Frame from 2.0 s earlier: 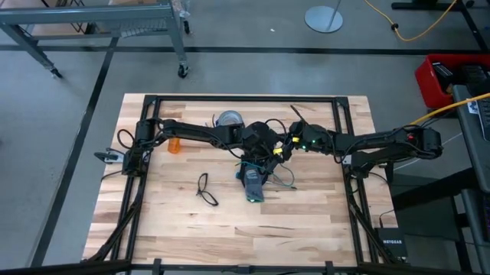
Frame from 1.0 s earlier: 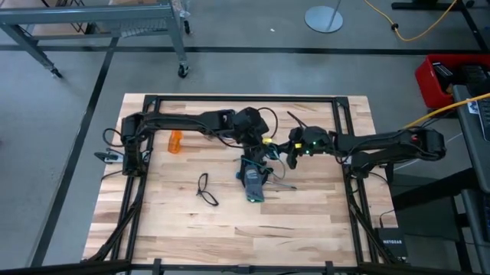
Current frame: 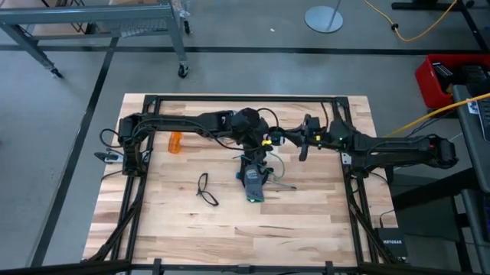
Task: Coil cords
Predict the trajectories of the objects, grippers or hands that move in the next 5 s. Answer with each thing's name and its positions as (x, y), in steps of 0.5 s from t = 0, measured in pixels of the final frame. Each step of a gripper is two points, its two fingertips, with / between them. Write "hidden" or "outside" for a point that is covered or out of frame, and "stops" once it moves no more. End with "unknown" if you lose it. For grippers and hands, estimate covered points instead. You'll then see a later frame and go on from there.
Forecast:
green wire: (276, 161) (277, 154) (278, 146) (280, 139) (280, 137) (281, 136) (282, 136) (281, 138) (279, 139) (277, 138) (275, 140)
black wire spool: (276, 137) (282, 128) (289, 119) (294, 112) (295, 111) (296, 110) (293, 110) (285, 111) (276, 112) (271, 114) (270, 120)
robot's left gripper: (272, 151)/(272, 151) (275, 148)/(276, 152) (276, 146)/(276, 150) (276, 141)/(277, 145) (278, 139)/(280, 142) (279, 137)/(281, 140) (281, 141)/(282, 141) (286, 144)/(286, 145) (288, 150)/(288, 150) stops
robot's right gripper: (281, 131)/(281, 131) (286, 122)/(286, 122) (299, 111)/(299, 111) (302, 108)/(302, 108) (303, 107)/(303, 107) (304, 106)/(304, 106) (304, 106)/(304, 106) (297, 108)/(297, 108) (283, 108)/(283, 108) (279, 109)/(279, 109) (276, 119)/(276, 119)

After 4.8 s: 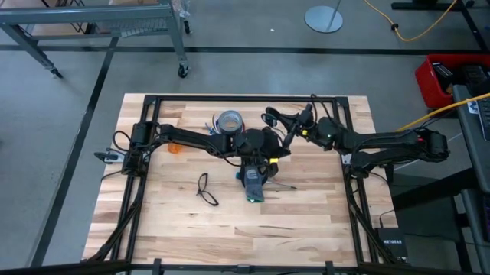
green wire: (276, 139) (274, 142) (273, 145) (270, 145) (272, 141) (273, 137) (276, 133) (276, 130) (281, 120) (284, 116) (287, 113)
black wire spool: (270, 117) (269, 125) (269, 134) (274, 138) (278, 134) (282, 131) (286, 124) (288, 121) (298, 108) (303, 105) (306, 102)
robot's left gripper: (290, 153)/(290, 153) (284, 153)/(284, 153) (282, 152)/(282, 152) (270, 146)/(270, 146) (263, 139)/(263, 139) (260, 140)/(260, 140) (270, 138)/(271, 139) (270, 137)/(271, 141) (268, 137)/(269, 141) (277, 130)/(279, 134) (283, 132)/(283, 134)
robot's right gripper: (278, 114)/(278, 114) (276, 124)/(276, 124) (277, 132)/(277, 132) (281, 135)/(281, 135) (284, 137)/(284, 137) (290, 131)/(290, 131) (292, 120)/(292, 120) (295, 116)/(295, 116) (305, 106)/(305, 106) (314, 101)/(314, 101) (314, 101)/(314, 101)

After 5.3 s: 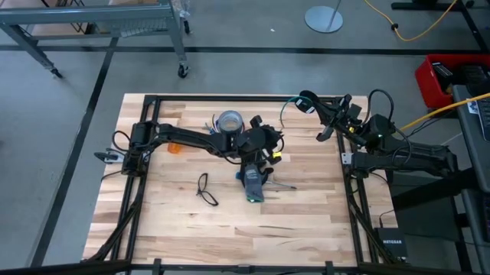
green wire: (287, 112) (287, 112) (288, 112) (288, 112) (288, 112) (287, 113) (287, 113) (287, 113) (284, 113) (284, 119) (283, 130)
black wire spool: (306, 102) (307, 102) (308, 102) (308, 102) (308, 102) (307, 103) (306, 103) (306, 103) (303, 102) (296, 98) (287, 101)
robot's left gripper: (282, 132)/(283, 134) (278, 131)/(282, 138) (280, 123)/(285, 130) (283, 126)/(285, 128) (283, 127)/(285, 130) (281, 128)/(284, 133) (278, 129)/(281, 134) (281, 122)/(284, 127) (283, 125)/(283, 126) (285, 136)/(285, 136) (290, 152)/(290, 152)
robot's right gripper: (314, 101)/(314, 101) (315, 100)/(315, 100) (315, 100)/(315, 100) (315, 100)/(315, 100) (315, 101)/(315, 101) (315, 101)/(315, 101) (314, 102)/(314, 102) (314, 102)/(314, 102) (314, 100)/(314, 100) (300, 99)/(300, 99) (291, 100)/(291, 100)

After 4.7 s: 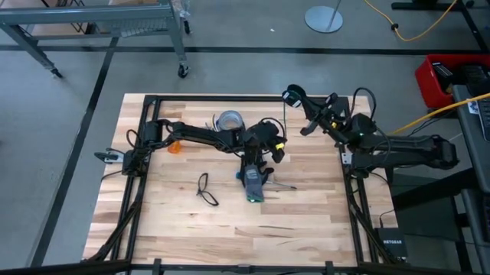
green wire: (285, 123) (281, 134) (281, 141) (281, 149) (279, 154) (279, 154) (286, 131) (291, 122) (293, 124) (290, 129) (286, 131)
black wire spool: (294, 96) (283, 103) (282, 105) (282, 111) (280, 120) (276, 123) (294, 107) (303, 96) (304, 89) (297, 92) (292, 96)
robot's left gripper: (286, 141)/(286, 141) (290, 158)/(290, 158) (288, 167)/(288, 167) (285, 173)/(285, 173) (284, 172)/(284, 172) (287, 170)/(287, 170) (291, 154)/(291, 154) (291, 140)/(291, 140) (292, 147)/(292, 147) (291, 155)/(291, 155) (286, 156)/(286, 156)
robot's right gripper: (301, 95)/(301, 95) (286, 104)/(286, 104) (292, 100)/(292, 100) (288, 109)/(288, 109) (288, 117)/(288, 117) (283, 120)/(283, 120) (300, 109)/(300, 109) (314, 96)/(314, 96) (312, 89)/(312, 89) (305, 90)/(305, 90) (299, 99)/(299, 99)

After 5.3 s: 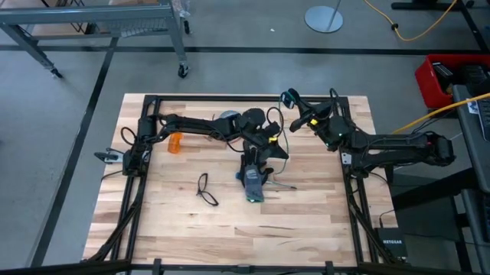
green wire: (283, 131) (286, 124) (291, 115) (295, 103) (291, 103) (290, 105) (292, 106) (292, 109) (290, 116) (289, 126) (285, 135)
black wire spool: (289, 99) (302, 97) (311, 96) (311, 97) (309, 98) (309, 99) (309, 97) (307, 94) (296, 92) (289, 98) (284, 108)
robot's left gripper: (288, 158)/(288, 158) (285, 156)/(285, 157) (289, 143)/(290, 148) (291, 123)/(294, 128) (289, 114)/(292, 120) (288, 116)/(291, 121) (289, 118)/(290, 119) (290, 119)/(290, 119) (293, 133)/(293, 133) (293, 146)/(293, 146) (286, 151)/(286, 151)
robot's right gripper: (298, 98)/(298, 98) (308, 97)/(308, 97) (319, 98)/(319, 98) (318, 98)/(318, 98) (316, 98)/(316, 98) (315, 98)/(315, 98) (315, 98)/(315, 98) (317, 93)/(317, 93) (302, 91)/(302, 91) (297, 97)/(297, 97) (292, 106)/(292, 106)

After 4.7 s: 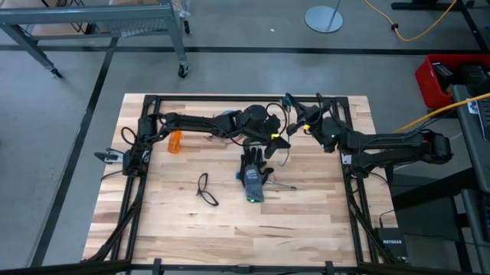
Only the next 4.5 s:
green wire: (287, 131) (284, 138) (283, 146) (282, 144) (284, 144) (285, 142) (291, 135) (288, 126) (291, 120) (292, 117)
black wire spool: (286, 102) (282, 114) (280, 128) (284, 133) (291, 137) (295, 136) (296, 129) (298, 123) (307, 118) (312, 117)
robot's left gripper: (290, 149)/(290, 149) (286, 151)/(286, 151) (286, 151)/(286, 151) (284, 141)/(284, 141) (284, 139)/(284, 139) (284, 139)/(284, 139) (292, 137)/(292, 138) stops
robot's right gripper: (295, 101)/(295, 101) (291, 111)/(291, 111) (287, 125)/(287, 125) (289, 130)/(289, 130) (297, 135)/(297, 135) (301, 133)/(301, 133) (303, 126)/(303, 126) (305, 119)/(305, 119) (314, 116)/(314, 116) (319, 115)/(319, 115)

